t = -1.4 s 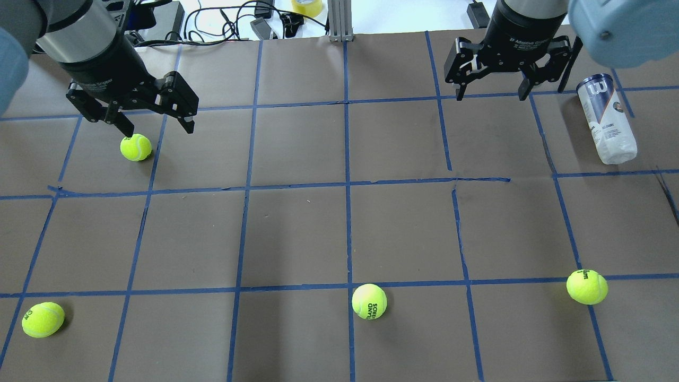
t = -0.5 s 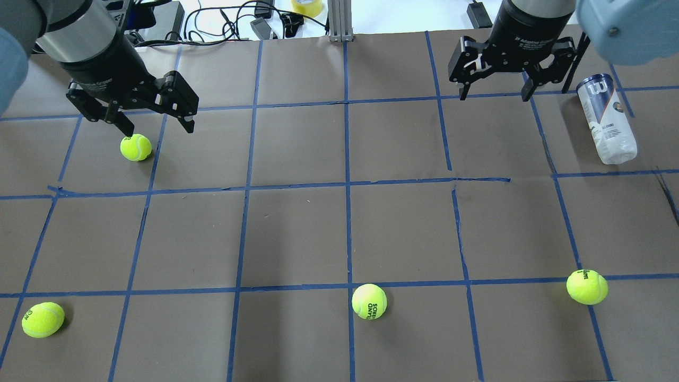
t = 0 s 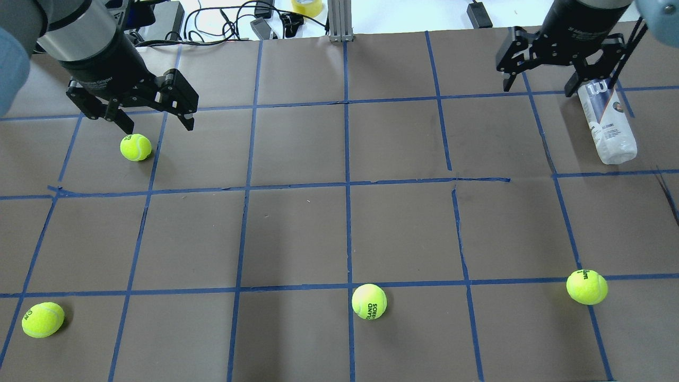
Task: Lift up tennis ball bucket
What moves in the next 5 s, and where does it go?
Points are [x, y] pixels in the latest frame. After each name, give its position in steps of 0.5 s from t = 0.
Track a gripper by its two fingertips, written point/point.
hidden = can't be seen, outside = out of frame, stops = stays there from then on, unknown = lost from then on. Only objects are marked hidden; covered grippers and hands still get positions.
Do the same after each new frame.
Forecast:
white and navy tennis ball can: [607, 119] [607, 119] [607, 119] [607, 119] [606, 119] [605, 120] [605, 118] [599, 111] [571, 97] [500, 90] [406, 110]
robot's left gripper: [135, 130]/[190, 126] [136, 131]/[191, 128] [136, 132]/[191, 128] [136, 131]/[191, 127] [136, 130]/[190, 127] [136, 130]/[191, 126] [136, 130]/[191, 126] [135, 129]/[190, 126] [129, 126]/[184, 122] [117, 123]/[172, 118] [81, 124]/[136, 115]
robot's right gripper: [510, 87]/[566, 92] [571, 78]/[621, 83] [599, 96]/[643, 100] [592, 106]/[631, 106] [586, 117]/[623, 115] [586, 128]/[621, 125] [586, 130]/[617, 127] [585, 122]/[611, 119] [537, 107]/[561, 102] [456, 110]/[477, 98] [395, 127]/[409, 108]

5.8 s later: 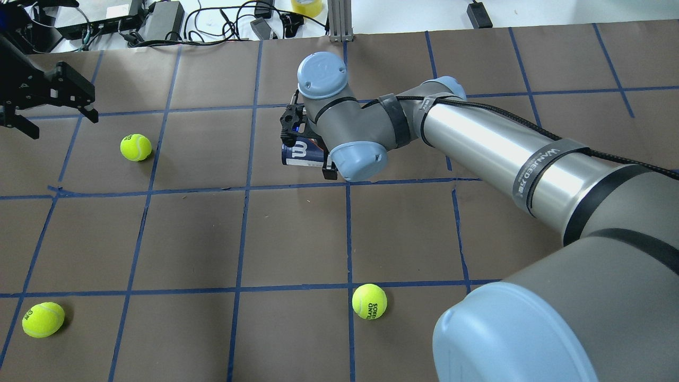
white and navy tennis ball can: [331, 152] [308, 163] [310, 170] stops
robot's left gripper: [40, 134]/[94, 119] [40, 135]/[94, 120] [40, 135]/[95, 120] [40, 135]/[95, 120] [42, 135]/[96, 120] [91, 136]/[136, 119] [164, 133]/[194, 116] [212, 140]/[233, 122] [243, 149]/[259, 133] [261, 160]/[275, 145] [267, 170]/[281, 154]
robot's right gripper: [333, 171]/[336, 148] [315, 174]/[313, 153] [319, 183]/[318, 159] [319, 193]/[321, 159] [318, 182]/[321, 146] [350, 143]/[362, 106] [399, 107]/[424, 77] [435, 101]/[478, 84] [466, 117]/[517, 106] [472, 114]/[525, 107] [485, 107]/[542, 107]

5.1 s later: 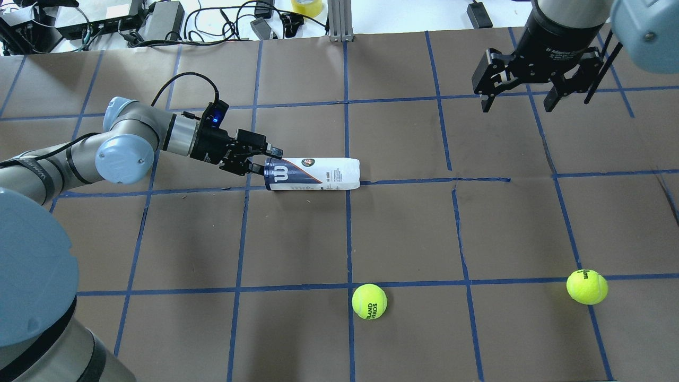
white and navy tennis ball can: [312, 174] [313, 174] [316, 170] [299, 147] [288, 117] [274, 107] [275, 114] [278, 115] [278, 112] stops
robot's left gripper: [268, 171]/[282, 156] [275, 174]/[287, 157] [283, 168]/[286, 164] [276, 134]/[276, 134] [273, 94]/[273, 94] [267, 89]/[267, 89] [277, 98]/[277, 98] [270, 101]/[290, 100] [254, 92]/[296, 89] [237, 88]/[282, 86] [184, 99]/[231, 99]

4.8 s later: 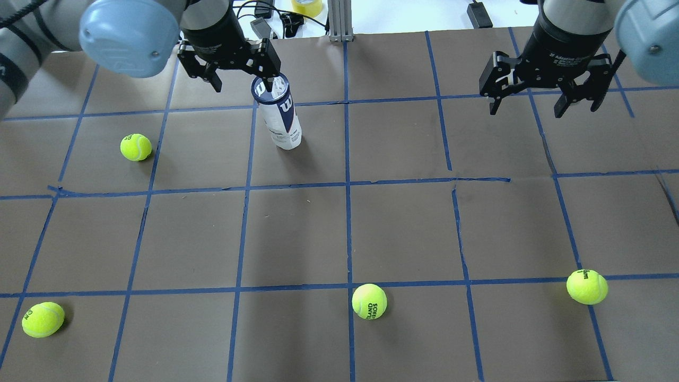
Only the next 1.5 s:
robot's left gripper: [206, 91]/[253, 91] [166, 114]/[214, 113] [152, 124]/[202, 123] [146, 129]/[198, 127]

